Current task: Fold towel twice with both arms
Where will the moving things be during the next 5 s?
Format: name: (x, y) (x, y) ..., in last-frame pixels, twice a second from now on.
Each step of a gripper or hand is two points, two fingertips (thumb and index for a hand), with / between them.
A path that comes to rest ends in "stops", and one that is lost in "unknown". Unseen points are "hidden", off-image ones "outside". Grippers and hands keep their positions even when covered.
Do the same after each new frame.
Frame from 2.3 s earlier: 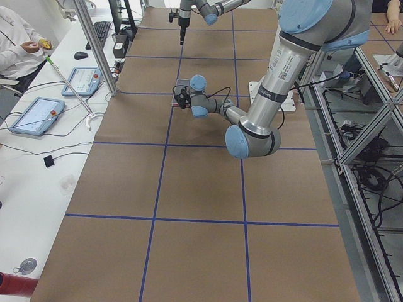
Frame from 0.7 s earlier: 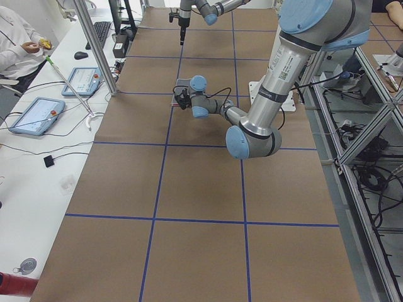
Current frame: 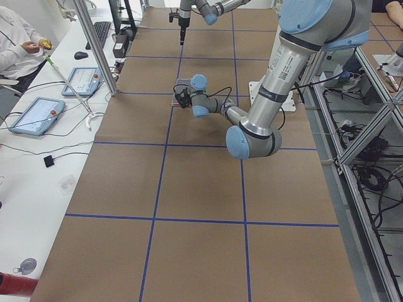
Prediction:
grey and pink towel: (183, 93) (183, 93) (183, 92) (184, 92) (184, 92) (184, 92) (184, 90) (185, 88) (185, 86) stops
bare human hand on the left: (36, 43)/(40, 47) (37, 41)/(41, 46) (37, 39)/(41, 43) (26, 30)/(29, 35) (14, 22)/(16, 26) (3, 14)/(5, 18) (5, 15)/(8, 19) (7, 15)/(10, 20) stops
bare human hand on the right: (401, 22)/(402, 28) (396, 24)/(392, 28) (390, 25)/(383, 28) outside outside outside outside (383, 4)/(388, 8) (381, 4)/(385, 8) stops
robot's left gripper: (189, 103)/(187, 101) (189, 104)/(187, 100) (189, 104)/(188, 102) (189, 101)/(188, 101) (188, 98)/(188, 98) (188, 95)/(188, 94) (188, 87)/(188, 87) (188, 81)/(188, 81) (190, 78)/(189, 77) (188, 73)/(188, 73) (186, 70)/(186, 70)

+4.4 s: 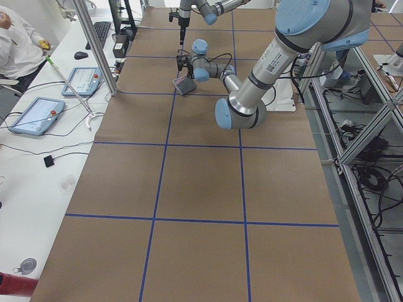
bare human hand on the left: (8, 16)/(11, 21) (8, 16)/(11, 21) (8, 16)/(11, 21) (8, 17)/(12, 22) (8, 17)/(12, 23) (13, 21)/(18, 26) (19, 26)/(25, 29) (30, 35)/(35, 38) (35, 39)/(40, 44) (32, 37)/(38, 42) (26, 31)/(31, 36)
robot's left gripper: (188, 75)/(188, 74) (186, 71)/(186, 70) (185, 71)/(185, 71) (184, 70)/(184, 70) (184, 71)/(184, 71) (182, 71)/(182, 70) (182, 70)/(182, 70) (182, 71)/(182, 71) (182, 72)/(182, 68) (181, 70)/(180, 59) (178, 63)/(179, 53)

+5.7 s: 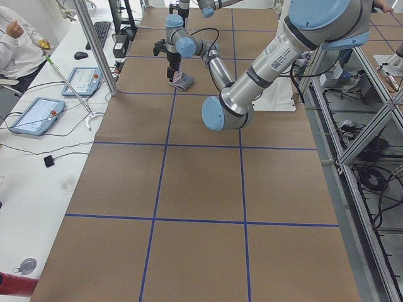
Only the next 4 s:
bare human hand on the left: (16, 22)/(20, 27) (13, 20)/(17, 25) (10, 18)/(13, 22) (9, 29)/(12, 33) (11, 54)/(12, 59) (12, 89)/(11, 96) stops
robot's left gripper: (169, 87)/(175, 77) (156, 126)/(165, 114) (151, 171)/(163, 156) (164, 217)/(172, 196) (175, 220)/(180, 197) (176, 216)/(182, 192) (176, 213)/(181, 189) (177, 214)/(182, 191) (180, 217)/(185, 193)
robot's right gripper: (183, 32)/(182, 25) (186, 14)/(184, 8) (195, 4)/outside (199, 1)/outside (198, 3)/outside stops

